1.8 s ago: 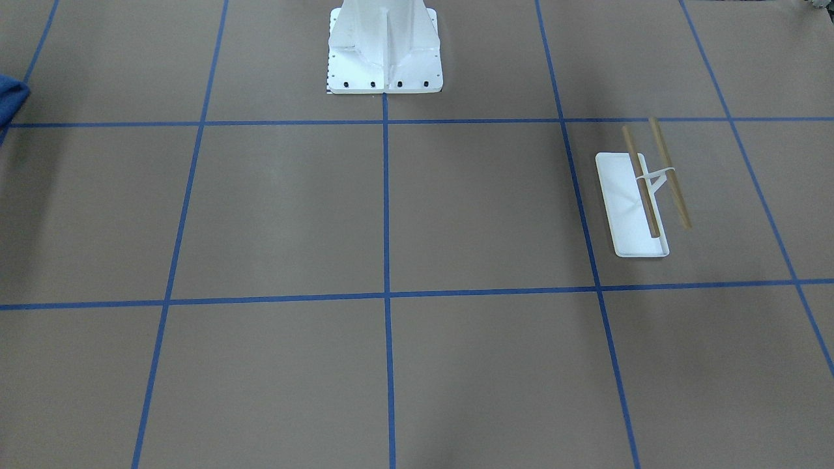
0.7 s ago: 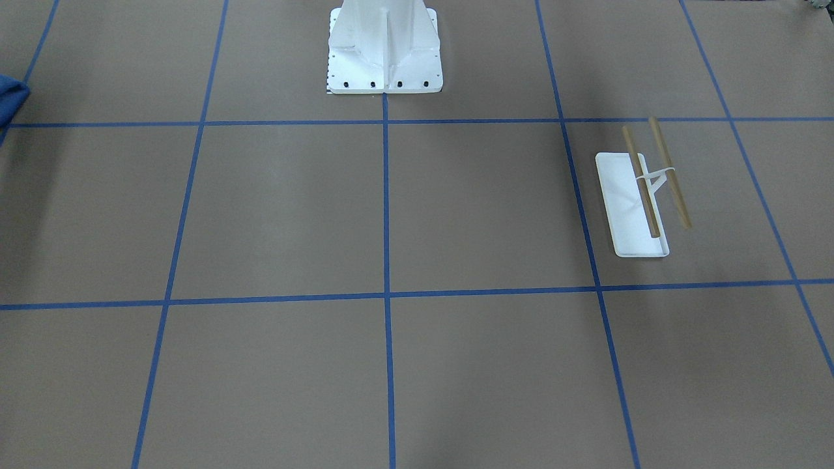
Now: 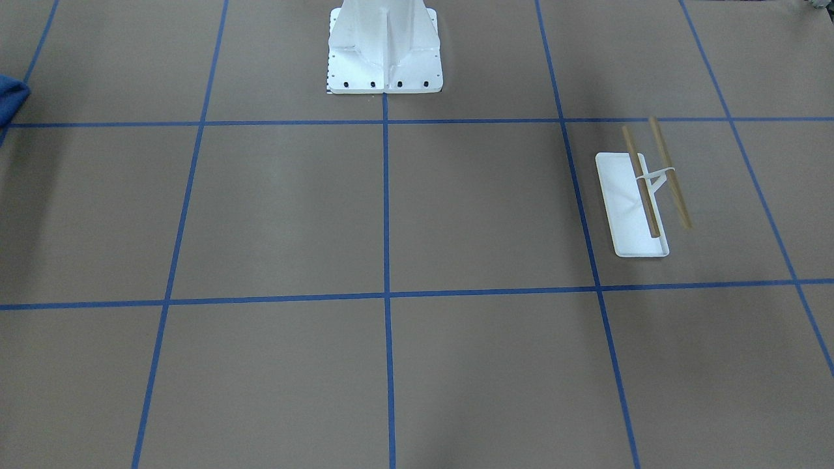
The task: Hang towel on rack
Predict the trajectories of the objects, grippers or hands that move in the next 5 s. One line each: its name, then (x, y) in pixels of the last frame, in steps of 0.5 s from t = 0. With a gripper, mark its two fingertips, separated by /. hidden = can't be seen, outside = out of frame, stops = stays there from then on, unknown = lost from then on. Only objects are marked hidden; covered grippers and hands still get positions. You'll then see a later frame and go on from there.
robot's right gripper: outside outside outside outside outside outside outside outside outside outside (7, 108)/outside

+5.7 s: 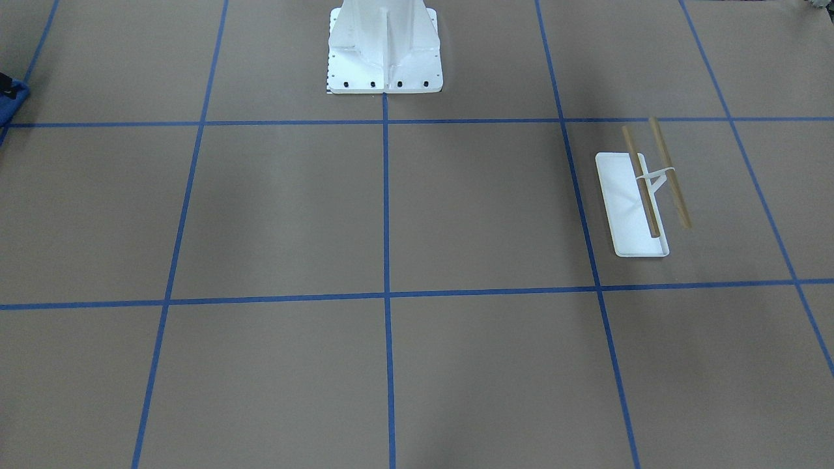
blue towel: (8, 102) (8, 101) (8, 100) (8, 99) (11, 103) (24, 133) (42, 159) (74, 172) (107, 184) (150, 185) (206, 170)
robot's left gripper: outside outside outside outside outside outside outside outside outside (804, 244)/(754, 251) (632, 252)/(587, 266)
robot's right gripper: (12, 98)/outside (10, 95)/outside (8, 98)/outside (0, 98)/outside (6, 96)/(5, 96) (6, 108)/(5, 108) outside outside (52, 169)/(51, 170) (118, 165)/(117, 166) (221, 149)/(220, 150)

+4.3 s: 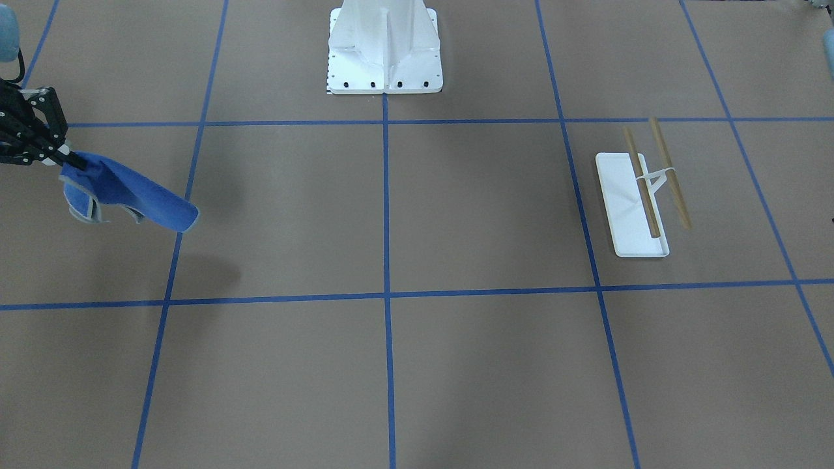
blue towel: (125, 191) (182, 176) (238, 162) (295, 147) (305, 134) (309, 128) (309, 128) (311, 129) (311, 129) (308, 128) (304, 129)
robot's left gripper: outside/(833, 229) (696, 254)/(650, 264) (562, 246)/(518, 264) (449, 226)/(404, 238) (381, 195)/(332, 203) (346, 171)/(295, 177) (332, 162)/(282, 166) (316, 158)/(286, 160) (303, 153)/(287, 153) (302, 147)/(277, 148) (289, 148)/(288, 148)
robot's right gripper: (86, 171)/(85, 172) (179, 156)/(178, 157) (253, 141)/(252, 142) (285, 118)/(284, 119) (305, 108)/(304, 109) (306, 99)/(305, 100) (305, 99)/(304, 100) (303, 99)/(302, 100) stops

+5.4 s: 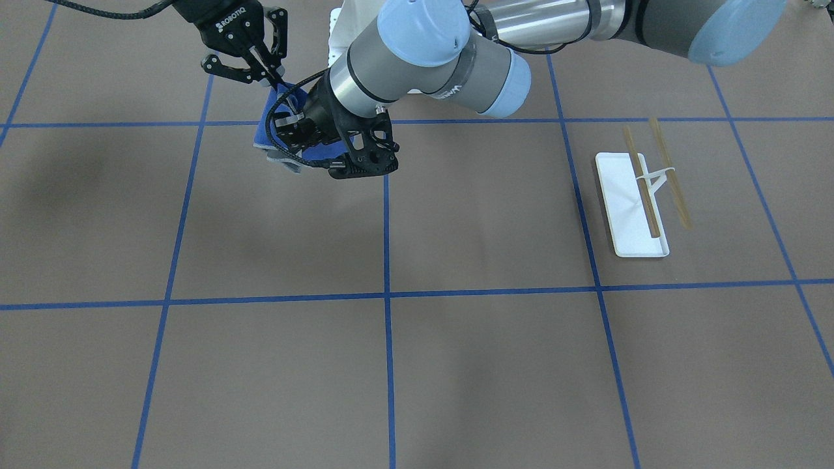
blue towel: (300, 132) (350, 155) (400, 179) (465, 187) (544, 181) (621, 176) (639, 176) (657, 177) (675, 177) (654, 187) (646, 190)
robot's left gripper: (291, 150)/(290, 150) (295, 158)/(294, 158) (370, 169)/(369, 169) (464, 162)/(463, 162) (560, 162)/(559, 162) (637, 169)/(637, 169) (706, 168)/(706, 168) (729, 163)/(729, 163) (733, 175)/(732, 177) (754, 177)/(728, 194) (819, 188)/(777, 196)
robot's right gripper: (288, 96)/(287, 97) (259, 81)/(227, 103) (168, 92)/(107, 112) (41, 120)/outside outside outside outside outside outside outside outside

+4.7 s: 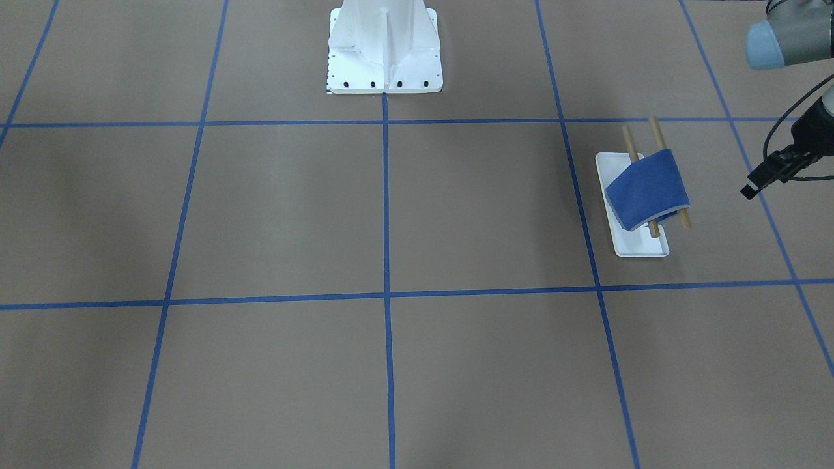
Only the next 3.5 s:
robot's left gripper: (776, 181)/(743, 196) outside/(807, 194) outside outside outside outside stops

